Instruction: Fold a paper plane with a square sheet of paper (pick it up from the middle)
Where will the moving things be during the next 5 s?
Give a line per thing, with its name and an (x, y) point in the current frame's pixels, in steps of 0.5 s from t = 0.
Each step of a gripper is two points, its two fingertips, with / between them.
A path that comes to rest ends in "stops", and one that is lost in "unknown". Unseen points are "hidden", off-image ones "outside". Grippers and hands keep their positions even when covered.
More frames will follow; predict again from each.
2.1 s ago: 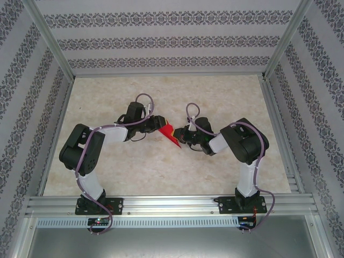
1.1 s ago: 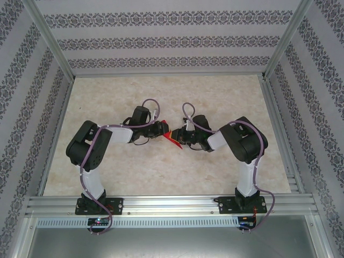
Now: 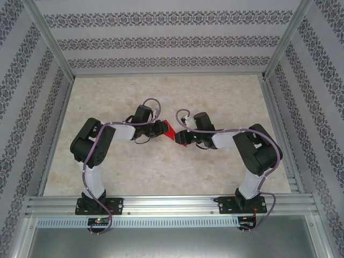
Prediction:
red folded paper: (171, 132) (171, 132) (171, 131) (170, 132) (166, 134) (163, 134) (160, 133) stops
robot's left gripper: (166, 131)/(169, 130) (166, 131)/(169, 129) (166, 131)/(169, 129) (167, 129)/(169, 128) (163, 127)/(166, 126) (160, 133)/(163, 131) (159, 134)/(162, 132) (159, 134)/(161, 133) stops
robot's right gripper: (174, 138)/(177, 137) (172, 142)/(175, 140) (172, 140)/(176, 138) (173, 139)/(174, 138) (168, 137)/(168, 137) (164, 139)/(164, 139) (162, 141)/(162, 141) stops

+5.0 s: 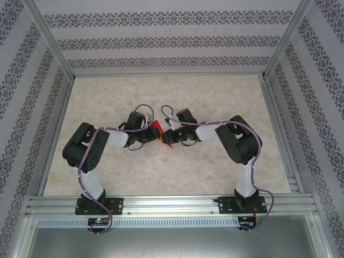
robot's right gripper: (161, 141)/(162, 141) (163, 143)/(164, 143) (165, 145)/(166, 145) (167, 145)/(168, 145) (167, 147)/(170, 146) (169, 146)/(170, 145) (170, 147)/(172, 146) (169, 143)/(172, 142) (163, 142)/(165, 142) (165, 144)/(167, 144) (164, 146)/(166, 146)

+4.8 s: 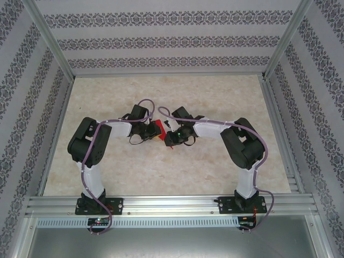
robot's right gripper: (165, 144)/(167, 144) (165, 148)/(166, 147) (168, 147)/(169, 146) (166, 144)/(168, 144) (167, 147)/(169, 147) (168, 147)/(170, 147) (168, 148)/(170, 148) (172, 150)/(174, 149) (167, 142)/(168, 142) stops

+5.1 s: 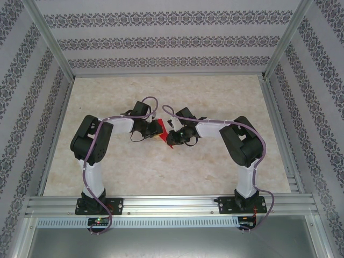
robot's left gripper: (160, 134)/(162, 133) (154, 127)/(157, 126) (153, 127)/(156, 127) (144, 122)/(147, 121) (163, 133)/(165, 132) (162, 135)/(164, 135) (156, 131)/(158, 131) (153, 126)/(155, 126) (144, 120)/(146, 119) (148, 116)/(150, 115) (158, 128)/(159, 127)

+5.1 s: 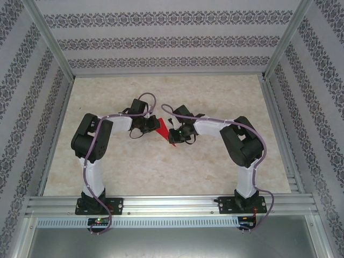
red folded paper: (163, 129) (163, 130) (163, 130) (163, 130) (163, 129) (162, 129) (163, 130) (162, 133) (162, 133) (161, 130) (182, 125)
robot's left gripper: (158, 128)/(159, 127) (158, 127)/(159, 127) (158, 127)/(159, 127) (158, 127)/(159, 127) (158, 126)/(160, 125) (154, 121)/(162, 119) (155, 122)/(168, 122) (152, 128)/(162, 129) (153, 130)/(157, 130) (161, 122)/(162, 122) (176, 124)/(176, 124)
robot's right gripper: (170, 142)/(171, 142) (165, 133)/(167, 133) (166, 139)/(167, 139) (171, 145)/(172, 145) (175, 148)/(177, 147) (184, 129)/(197, 130) (187, 130)/(203, 132) (187, 130)/(203, 133) (188, 131)/(203, 134) (189, 128)/(203, 132) (188, 124)/(198, 128)

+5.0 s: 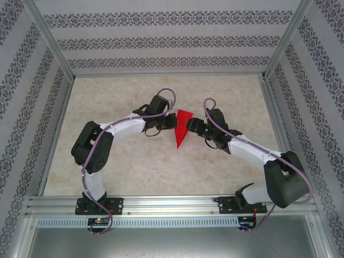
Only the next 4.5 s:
red folded paper: (182, 125) (179, 133) (179, 133) (180, 133) (179, 132) (179, 132) (179, 133) (180, 131) stops
robot's left gripper: (176, 124)/(176, 124) (174, 132)/(174, 131) (173, 132)/(173, 132) (172, 132)/(173, 132) (172, 132)/(172, 132) (172, 131)/(172, 131) (170, 133)/(173, 132) (152, 128)/(160, 125) (140, 132)/(154, 127) (135, 131)/(152, 126)
robot's right gripper: (188, 124)/(198, 128) (178, 128)/(184, 130) (178, 130)/(184, 133) (179, 132)/(186, 134) (177, 137)/(184, 139) (175, 138)/(182, 141) (179, 140)/(182, 140) (181, 137)/(184, 137) (180, 139)/(184, 139) (183, 137)/(183, 137)

